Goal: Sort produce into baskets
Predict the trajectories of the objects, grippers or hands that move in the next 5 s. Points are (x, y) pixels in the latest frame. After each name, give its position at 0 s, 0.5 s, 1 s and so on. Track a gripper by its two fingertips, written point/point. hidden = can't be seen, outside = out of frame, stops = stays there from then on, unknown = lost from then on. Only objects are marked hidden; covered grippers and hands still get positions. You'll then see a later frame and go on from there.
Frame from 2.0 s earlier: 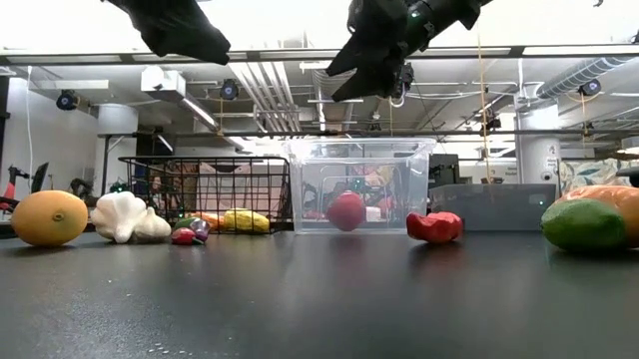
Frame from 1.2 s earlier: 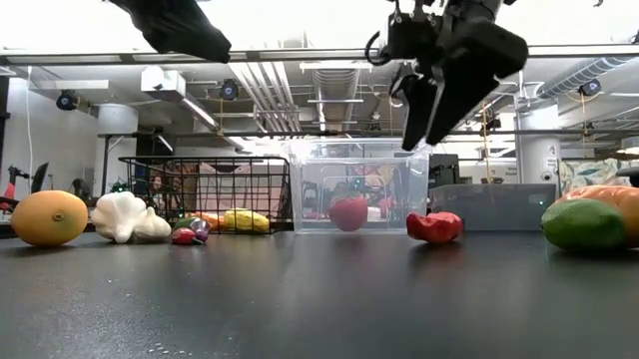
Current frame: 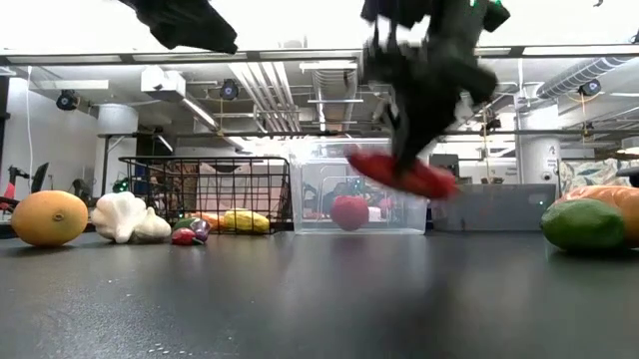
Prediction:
red chili pepper: (403, 174) (343, 62) (294, 16) (277, 15) (265, 20) (227, 75) (216, 114) (213, 148) (202, 194) (196, 220) (196, 220)
left gripper: (235, 53)/(237, 36) (252, 22)/(249, 10) (266, 24)/(264, 5) (278, 22)/(276, 8) (273, 33)/(268, 26) (218, 94)/(215, 87) (197, 133)/(198, 126) (188, 164)/(193, 159) (191, 162)/(194, 157) (207, 125)/(210, 120) (229, 78)/(233, 68)
right gripper: (397, 166)/(399, 177) (345, 47)/(349, 52) (300, 0)/(304, 1) (282, 0)/(288, 0) (291, 0)/(297, 1) (313, 2)/(321, 19) (332, 12)/(341, 36) (349, 25)/(359, 51) (360, 32)/(368, 58) (393, 30)/(395, 57) (483, 21)/(483, 47)

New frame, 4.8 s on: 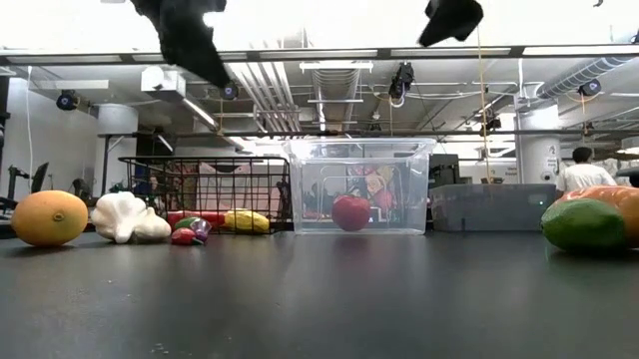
flat red wrapped candy: hidden hidden hidden hidden hidden (514, 120) (422, 84) (455, 129) (485, 168) (492, 179) hidden
left gripper: (226, 88)/(230, 81) (234, 63)/(239, 48) (239, 64)/(247, 49) (244, 71)/(254, 59) (252, 68)/(262, 55) (259, 53)/(267, 36) (248, 52)/(257, 32) (229, 65)/(240, 49) (214, 75)/(227, 62) (212, 77)/(224, 62) (192, 83)/(200, 60)
right gripper: (427, 14)/(420, 44) (566, 31)/(578, 51) (610, 98)/(620, 113) (630, 177)/(633, 189) (614, 189)/(618, 199) (507, 113)/(515, 120) (416, 80)/(421, 85) (449, 127)/(454, 130) (479, 168)/(483, 170) (485, 180)/(492, 179) (477, 169)/(489, 166)

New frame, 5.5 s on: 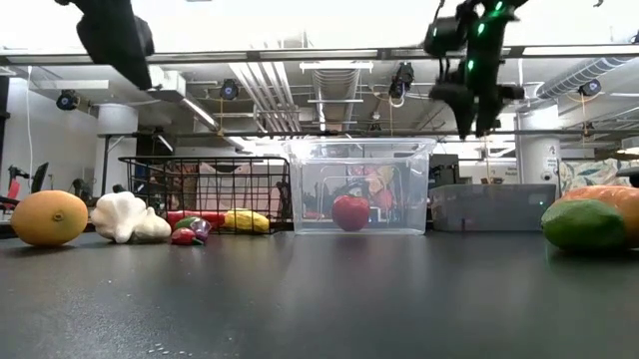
red apple: hidden hidden hidden hidden hidden hidden hidden hidden hidden (151, 100) (256, 88)
left gripper: (147, 90)/(152, 55) (26, 91)/(38, 72) (0, 138)/(0, 123) (0, 152)/(0, 137) (0, 177)/(0, 162) (0, 200)/(0, 185) (0, 216)/(0, 201) (0, 225)/(0, 210) (0, 195)/(3, 182) (144, 98)/(151, 86) (259, 85)/(256, 76)
right gripper: (462, 140)/(478, 137) (424, 83)/(438, 89) (419, 76)/(432, 84) (419, 75)/(432, 83) (419, 75)/(432, 83) (419, 76)/(432, 84) (419, 76)/(432, 84) (419, 76)/(432, 84) (419, 75)/(432, 83) (419, 66)/(429, 75) (420, 62)/(429, 71)

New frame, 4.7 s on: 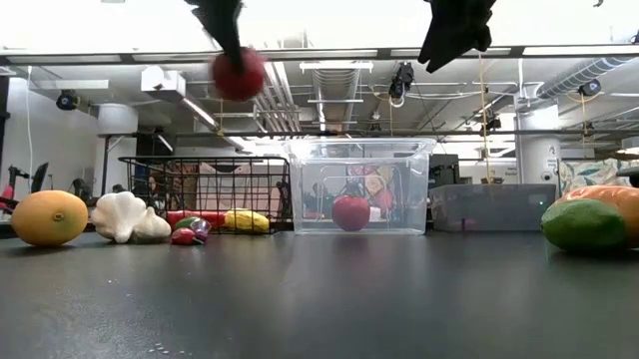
red apple: (350, 212) (350, 212) (350, 212) (350, 212) (350, 212) (350, 212) (350, 212) (350, 212) (350, 212) (359, 212) (367, 211)
red apple: (238, 75) (269, 96) (300, 117) (330, 139) (330, 153) (330, 168) (330, 177) (329, 177) (330, 179) (338, 198) (331, 211)
left gripper: (241, 73)/(238, 63) (271, 94)/(268, 85) (301, 115)/(298, 107) (330, 136)/(329, 130) (333, 150)/(329, 144) (335, 165)/(330, 158) (336, 174)/(330, 167) (335, 175)/(329, 168) (337, 175)/(329, 166) (331, 152)/(335, 145) (312, 100)/(320, 86)

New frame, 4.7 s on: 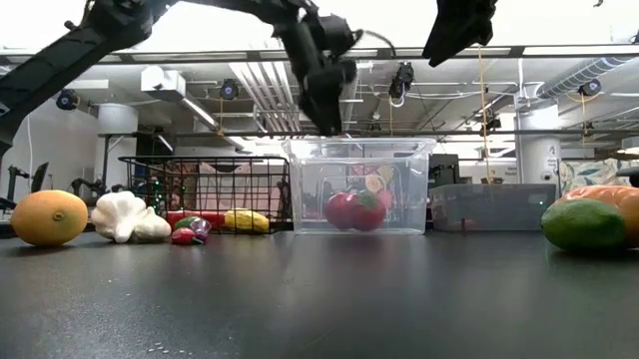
red apple: (343, 210) (323, 211) (327, 212) (337, 213) stops
green lime: (584, 225) (584, 225) (584, 225) (584, 225) (584, 225) (584, 225) (542, 201) (489, 170) (437, 139) (356, 88) (349, 106)
left gripper: (327, 137)/(339, 133) (301, 75)/(307, 55) (258, 61)/(265, 35) (212, 58)/(221, 29) (200, 66)/(208, 42) (200, 73)/(210, 54) (201, 76)/(211, 59) (201, 78)/(212, 62) (202, 80)/(213, 65) stops
right gripper: (423, 57)/(432, 67) (425, 52)/(433, 63) (436, 64)/(444, 72) (449, 81)/(456, 85) (518, 149)/(549, 148) (541, 185)/(590, 188) (510, 175)/(554, 182) (469, 155)/(502, 166) (428, 136)/(451, 150) (349, 87)/(366, 97) (341, 106)/(359, 108)

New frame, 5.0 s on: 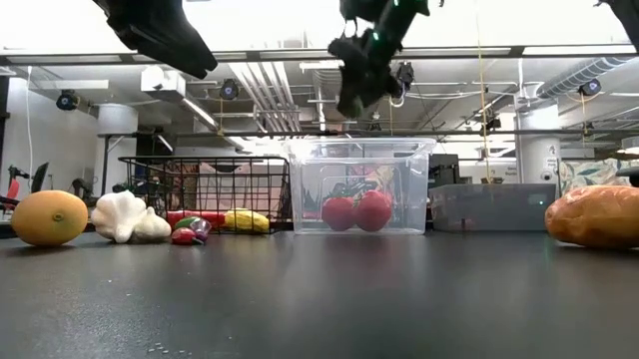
green lime: (349, 106) (364, 144) (371, 169) hidden hidden hidden hidden hidden hidden hidden hidden
left gripper: (203, 79)/(216, 66) (203, 77)/(217, 66) (204, 77)/(218, 66) (203, 79)/(217, 67) (199, 83)/(212, 70) (175, 106)/(181, 99) (173, 137)/(186, 132) (171, 169)/(191, 165) (163, 234)/(186, 216) (166, 246)/(188, 230) (177, 245)/(189, 235)
right gripper: (341, 106)/(359, 108) (356, 148)/(374, 149) (360, 167)/(379, 167) (357, 169)/(376, 170) (332, 128)/(349, 134) (292, 78)/(306, 90) (322, 57)/(332, 72) (353, 36)/(358, 55) (372, 39)/(379, 57) (370, 46)/(378, 63) (370, 46)/(378, 63)

